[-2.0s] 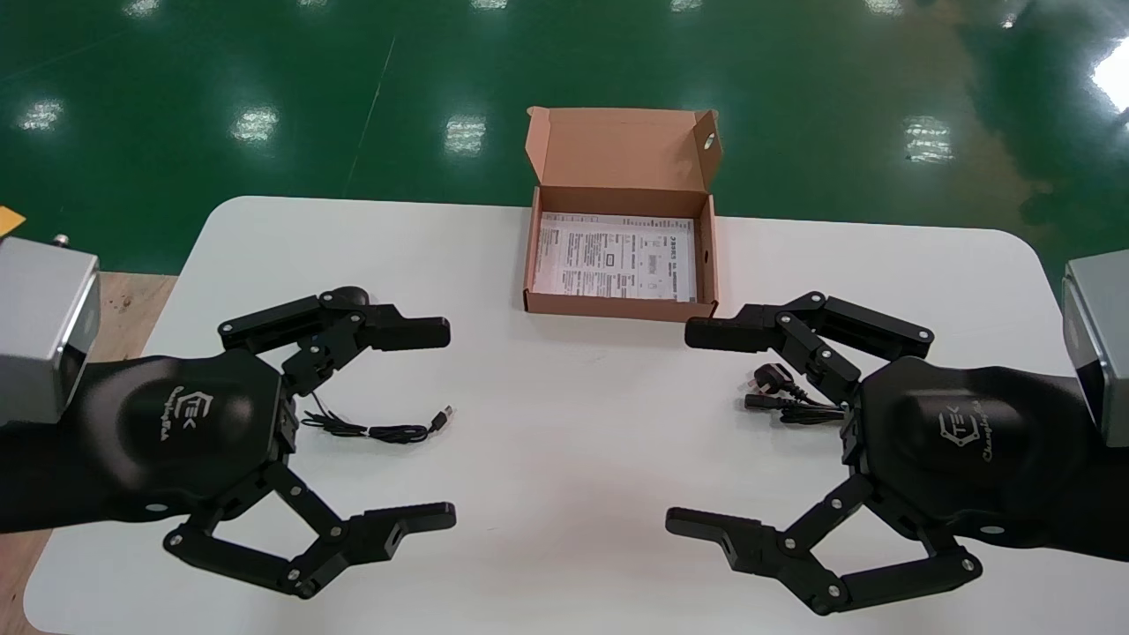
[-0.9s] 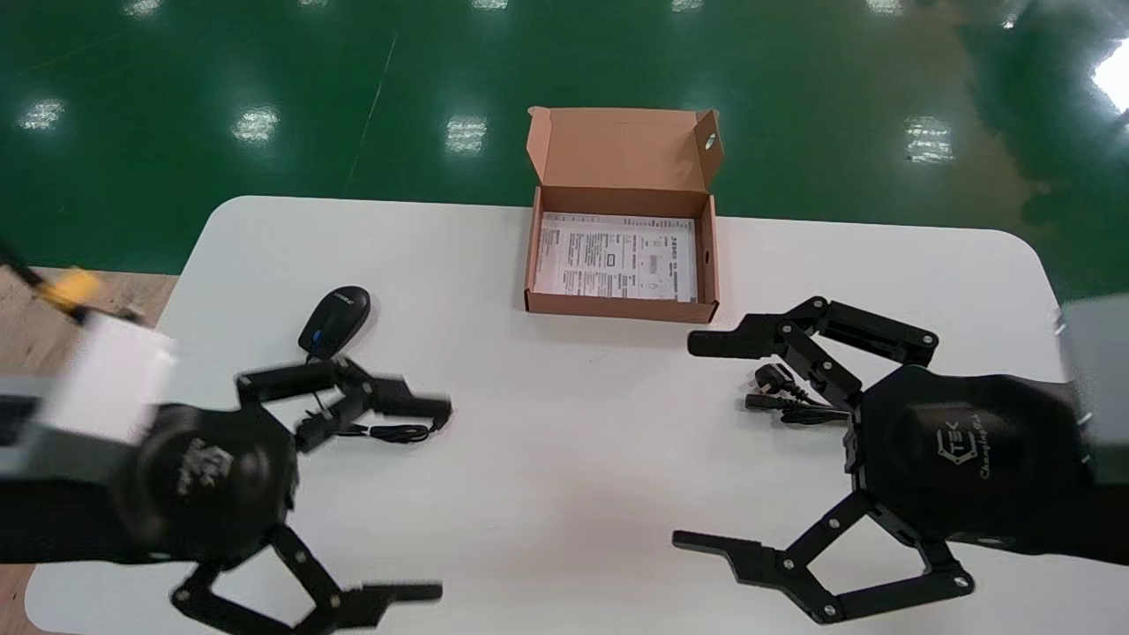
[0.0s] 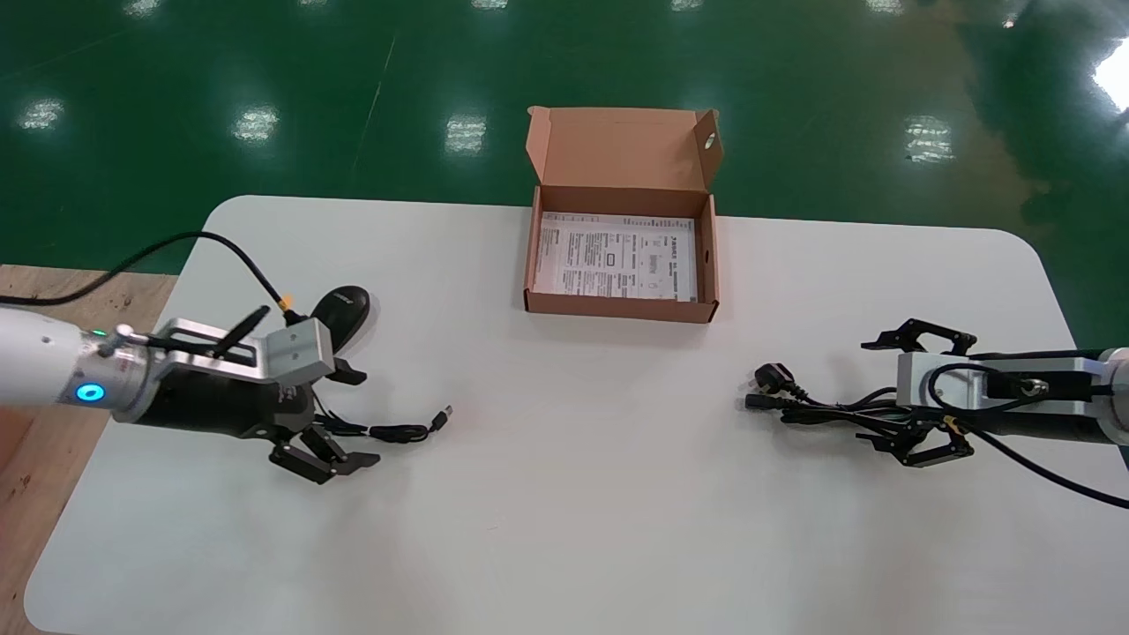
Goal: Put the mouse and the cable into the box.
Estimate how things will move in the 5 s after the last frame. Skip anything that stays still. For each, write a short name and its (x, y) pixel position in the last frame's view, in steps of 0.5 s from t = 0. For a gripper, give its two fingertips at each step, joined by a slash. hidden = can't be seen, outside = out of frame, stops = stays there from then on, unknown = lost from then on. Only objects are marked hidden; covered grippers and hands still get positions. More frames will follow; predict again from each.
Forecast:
black wired mouse: (333, 325) (333, 325) (333, 325) (334, 322) (336, 316) (339, 310) (377, 128) (397, 19) (398, 45) (410, 50) (424, 90)
black bundled power cable: (833, 406) (833, 406) (832, 404) (831, 373) (832, 304) (833, 235) (683, 162) (622, 209) (614, 239) (618, 250) (621, 256)
robot's left gripper: (368, 459)/(364, 392) (365, 468)/(360, 402) (368, 463)/(363, 407) (374, 448)/(371, 416) (376, 430)/(375, 420) (375, 288)/(375, 281) (387, 21)/(386, 11) outside outside outside outside
robot's right gripper: (855, 404)/(862, 335) (844, 403)/(853, 337) (840, 401)/(849, 340) (837, 389)/(842, 350) (837, 370)/(839, 356) (818, 242)/(820, 234) (683, 166)/(684, 158) (641, 211)/(642, 204) (629, 236)/(629, 229) (633, 240)/(633, 231) (661, 205)/(664, 181)

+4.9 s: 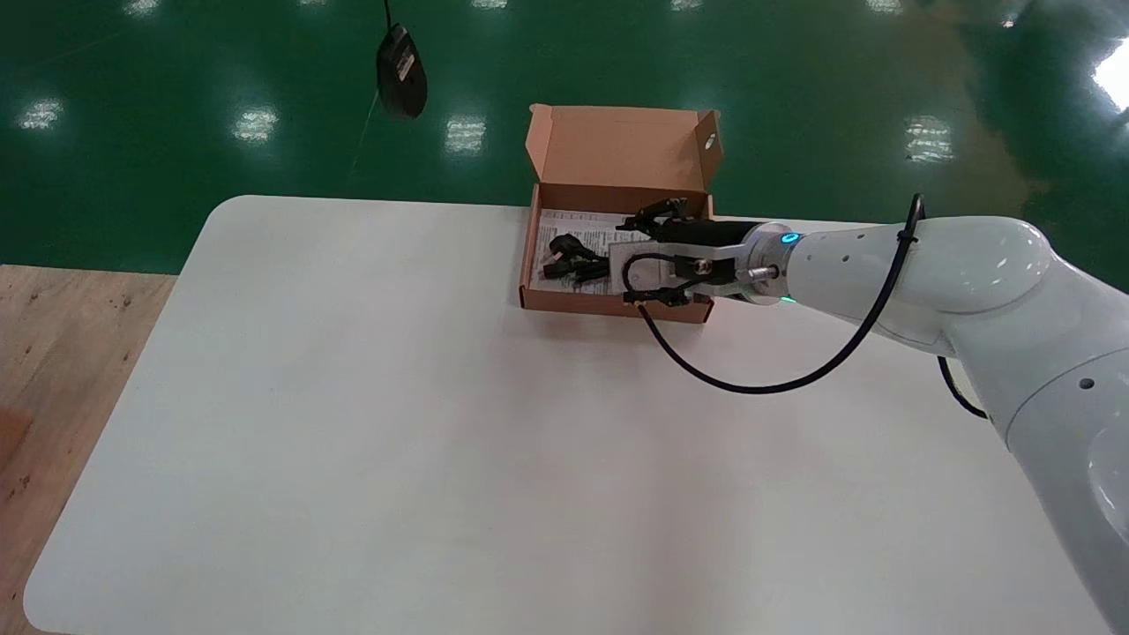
black wired mouse: (400, 72) (519, 161) (592, 216) stops
robot's left gripper: outside (568, 56)/(567, 48) (617, 214)/(616, 207) (599, 293)/(599, 287) (584, 273)/(585, 267) (586, 274)/(587, 264) (593, 303)/(590, 271) (587, 330)/(568, 267) (548, 356)/(521, 270) (474, 440)/(459, 320) (425, 529)/(426, 376)
robot's right gripper: (647, 221)/(648, 202) (800, 115)/(822, 61) (1027, 89)/(1086, 2) (1093, 117)/outside (1039, 149)/(1103, 62) (1015, 167)/(1076, 84) (949, 164)/(1009, 85) (847, 183)/(902, 106) (771, 233)/(817, 151) (714, 354)/(742, 247) (694, 493)/(704, 345)

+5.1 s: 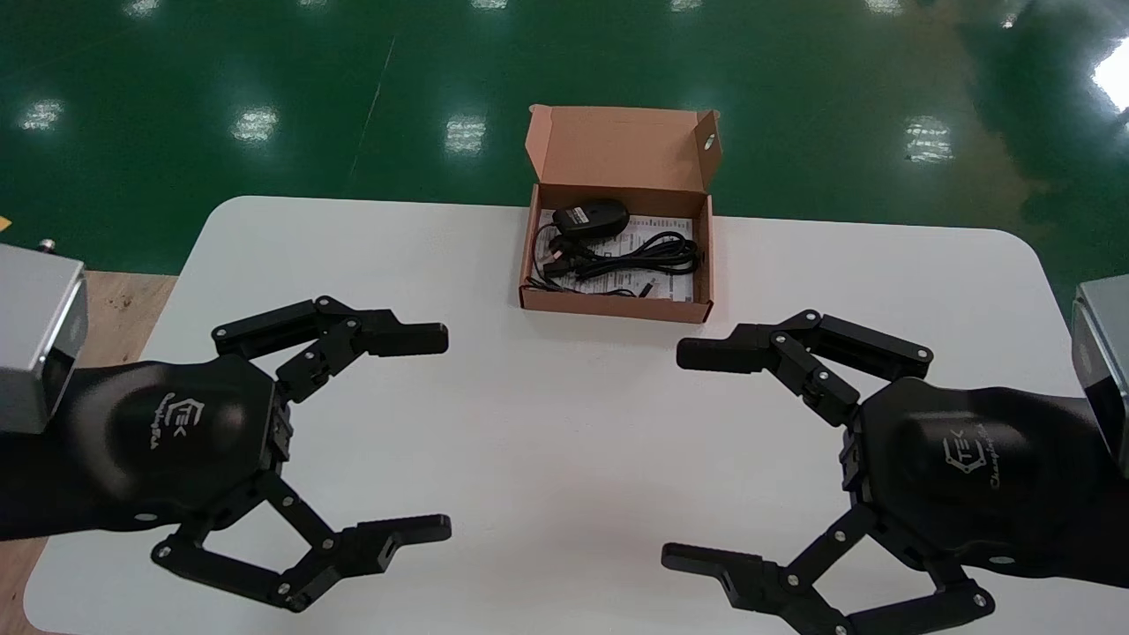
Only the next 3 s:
robot's right gripper: (694, 497)/(703, 347) (697, 471)/(709, 331) (697, 465)/(710, 326) stops

